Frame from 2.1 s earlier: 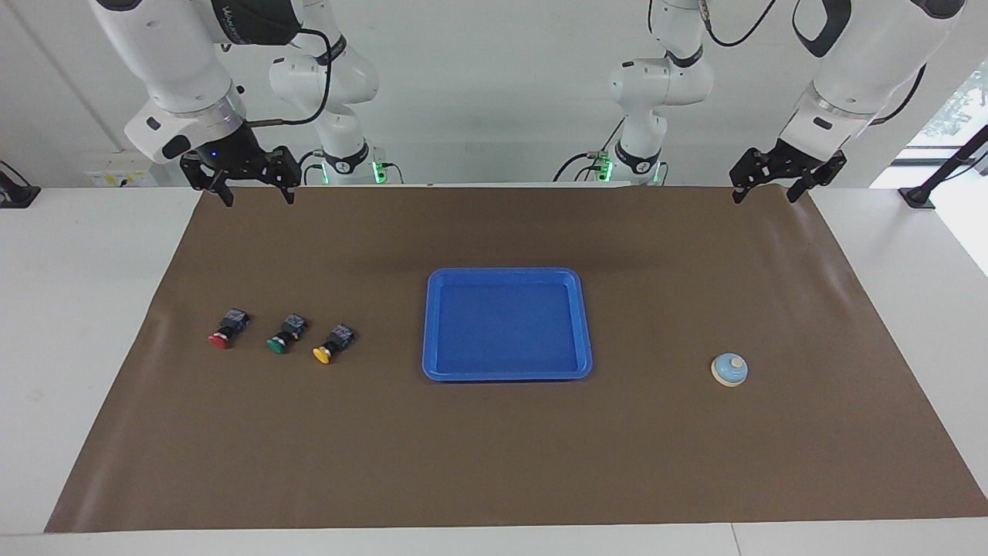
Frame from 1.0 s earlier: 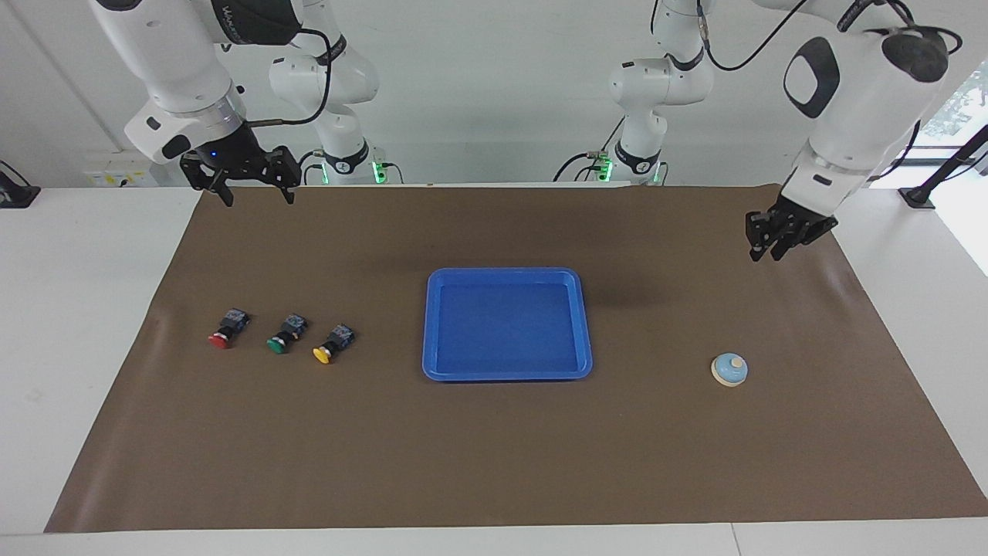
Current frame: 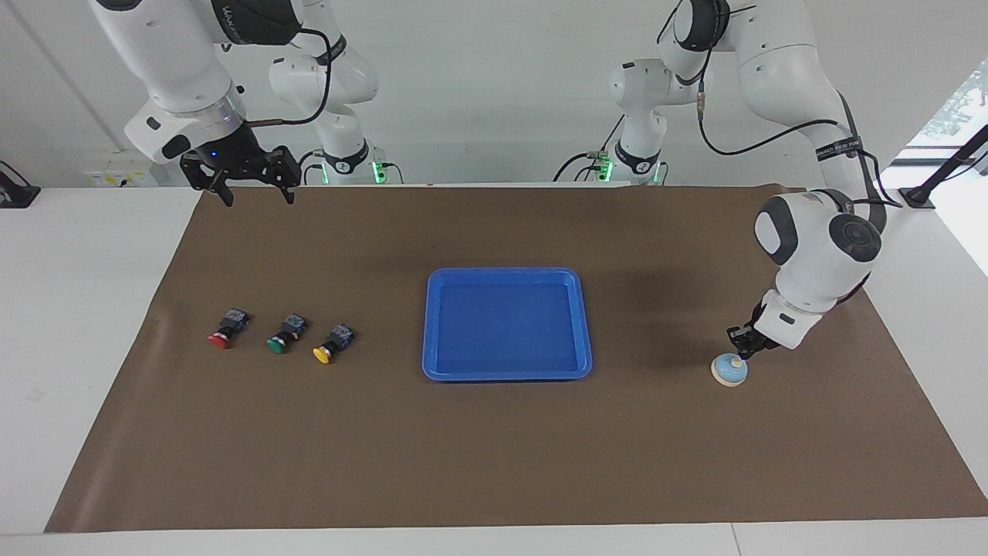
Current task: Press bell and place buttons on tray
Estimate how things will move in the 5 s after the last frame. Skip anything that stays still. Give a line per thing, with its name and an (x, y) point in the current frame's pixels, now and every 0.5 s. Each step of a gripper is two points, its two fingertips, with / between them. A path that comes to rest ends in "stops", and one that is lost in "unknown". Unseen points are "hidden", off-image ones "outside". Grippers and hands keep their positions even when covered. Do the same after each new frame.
left gripper: (229, 205)/(292, 202) (229, 205)/(292, 202) (229, 205)/(292, 202) (229, 205)/(292, 202) (229, 205)/(292, 202) (229, 205)/(292, 202) (229, 206)/(292, 202) (238, 215)/(298, 215) (265, 247)/(316, 255) (298, 286)/(340, 304) (313, 321)/(349, 339)
right gripper: (739, 357)/(744, 358) (736, 356)/(743, 358) (759, 302)/(774, 302) (756, 222)/(810, 219) (750, 220)/(802, 216) stops

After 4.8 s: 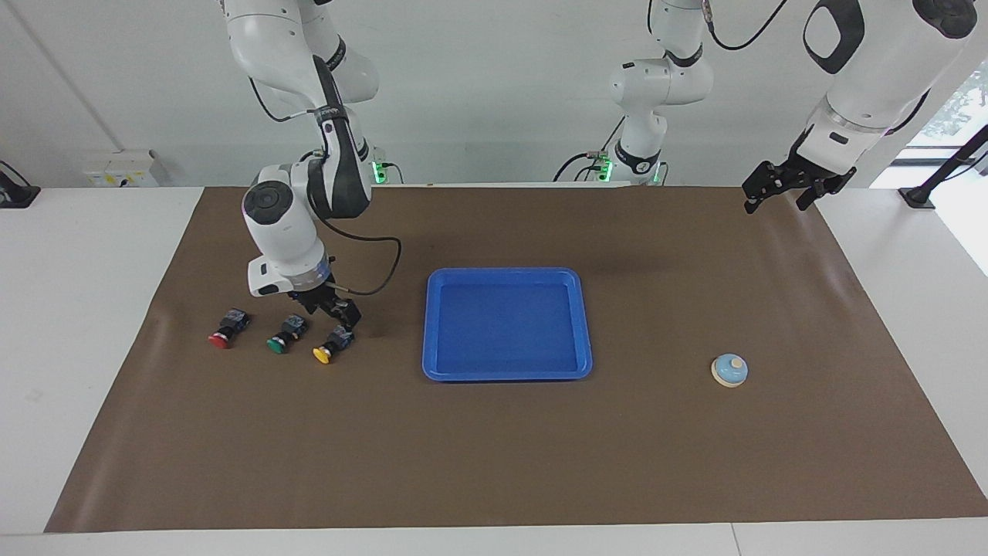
yellow push button: (333, 344) (333, 344) (333, 344) (338, 348) (366, 333) (445, 304) (464, 308) (466, 315) stops
left gripper: (312, 314)/(349, 332) (315, 334)/(350, 353) (322, 345)/(353, 361) (331, 347)/(350, 358) (361, 331)/(377, 339) (439, 304)/(455, 308) (458, 308)/(474, 312) (459, 315)/(477, 318) (446, 313)/(489, 317) (391, 306)/(441, 315) (302, 312)/(347, 326)

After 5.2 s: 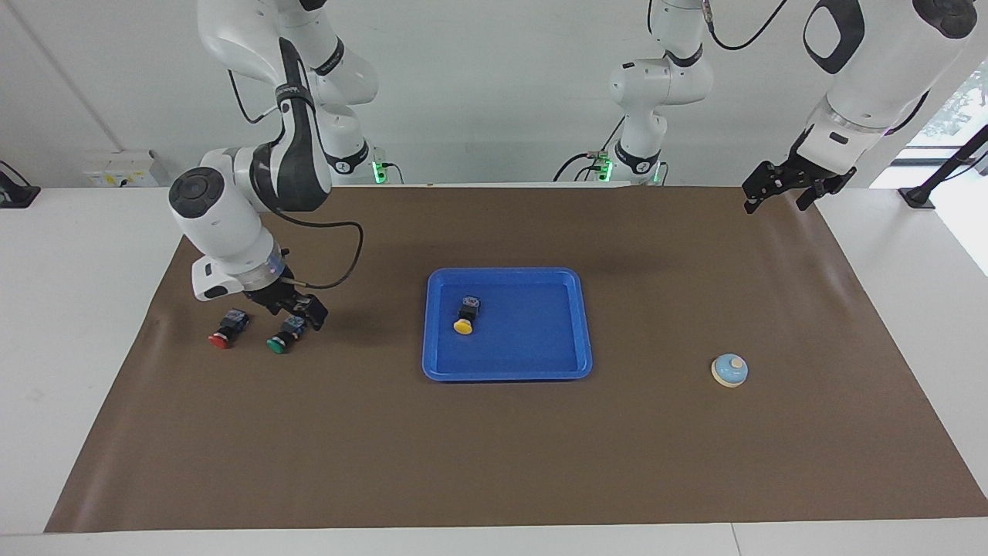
green push button: (287, 334) (287, 334) (287, 334) (289, 335) (303, 331) (388, 314) (484, 284) (515, 294) (514, 311) stops
left gripper: (275, 314)/(318, 329) (273, 320)/(312, 338) (278, 327)/(309, 343) (285, 333)/(300, 343) (298, 330)/(314, 339) (382, 312)/(399, 318) (476, 286)/(495, 289) (507, 295)/(526, 299) (506, 311)/(525, 314) (502, 314)/(526, 317) (492, 303)/(537, 306)

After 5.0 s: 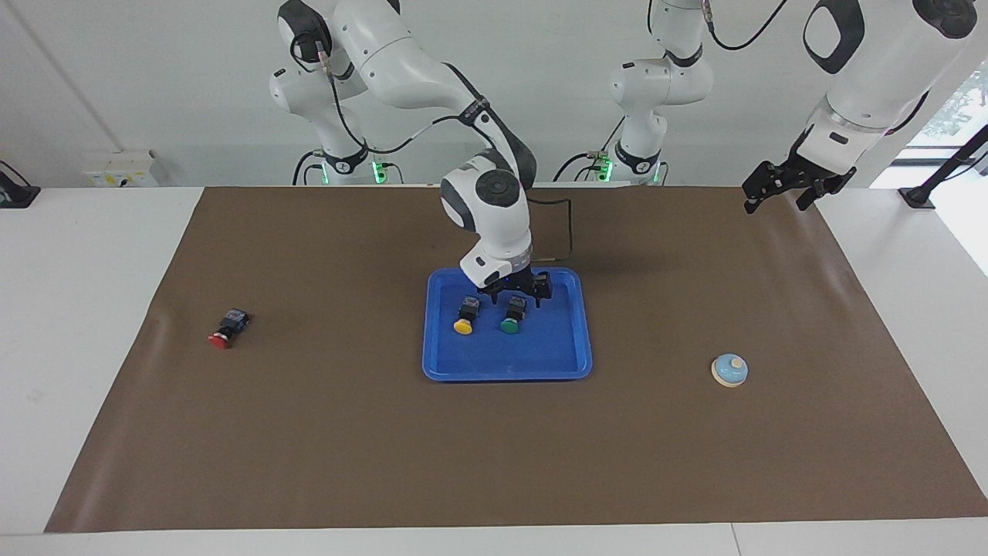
red push button: (229, 329) (229, 329) (229, 329) (229, 329) (229, 329) (229, 329) (233, 329) (239, 325) (278, 319) (409, 295) (508, 285)
left gripper: (494, 304)/(539, 307) (453, 290)/(502, 297) (363, 292)/(412, 305) (223, 313)/(270, 327) (209, 321)/(250, 336) (214, 332)/(252, 347) (222, 333)/(251, 347) (229, 328)/(247, 338) (270, 321)/(287, 331) (400, 296)/(418, 302) (500, 286)/(518, 290)

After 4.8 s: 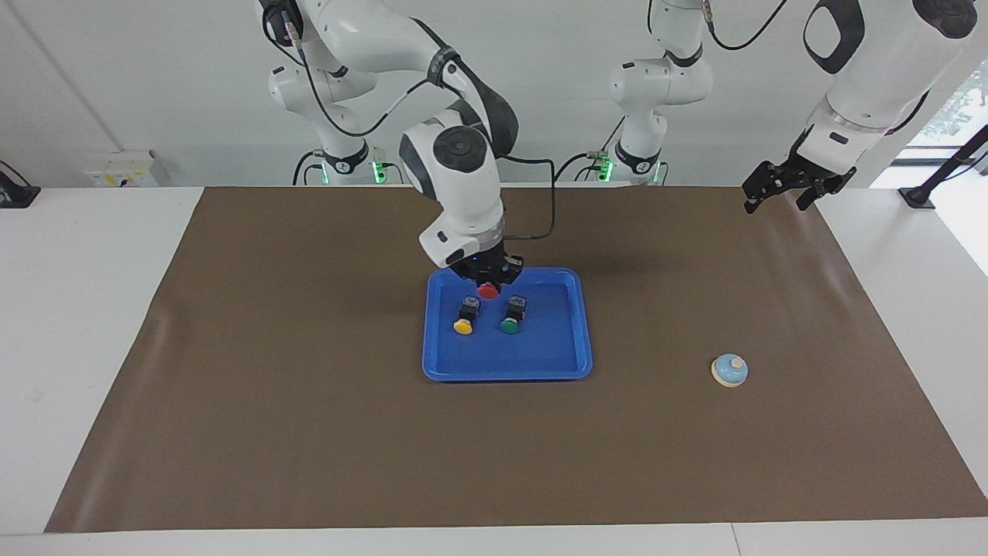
red push button: (492, 280) (540, 295) (555, 302) stops
left gripper: (483, 281)/(502, 286) (533, 296)/(550, 299) (546, 305)/(564, 308) (537, 300)/(574, 307) (507, 293)/(558, 305) (446, 291)/(499, 304) (324, 288)/(383, 292) (252, 229)/(314, 227) (239, 214)/(299, 211) (236, 213)/(297, 210) (231, 212)/(293, 211)
right gripper: (750, 213)/(801, 210) (750, 213)/(801, 210) (750, 213)/(801, 210) (750, 213)/(801, 210) (750, 213)/(801, 210) (750, 213)/(801, 210) (750, 213)/(801, 210) (753, 234)/(786, 232) (747, 322)/(756, 322) (738, 363)/(744, 364) (735, 371)/(741, 374)

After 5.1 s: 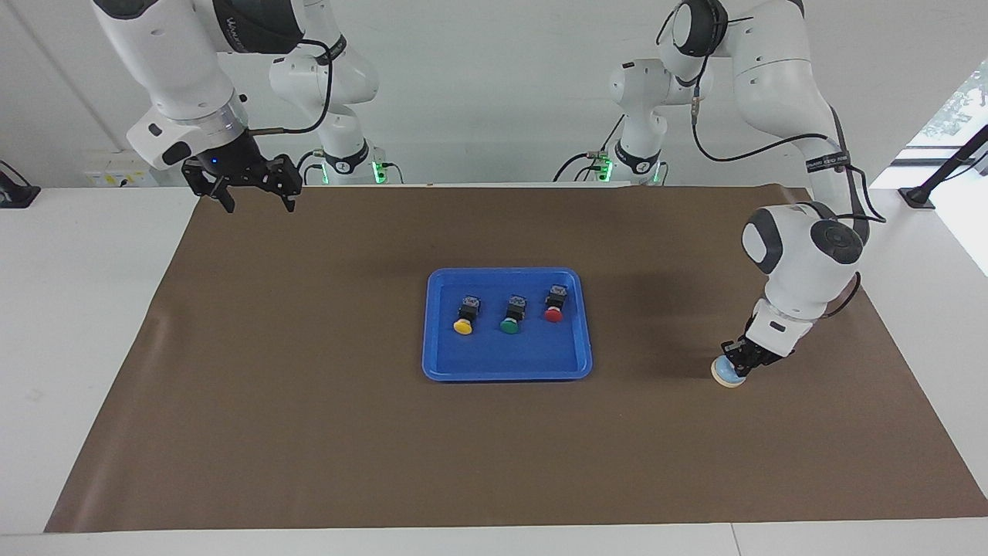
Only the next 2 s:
right gripper: (735, 372)/(741, 375) (760, 330)/(768, 330) (758, 240)/(792, 239) (743, 235)/(792, 232) (741, 235)/(792, 232)

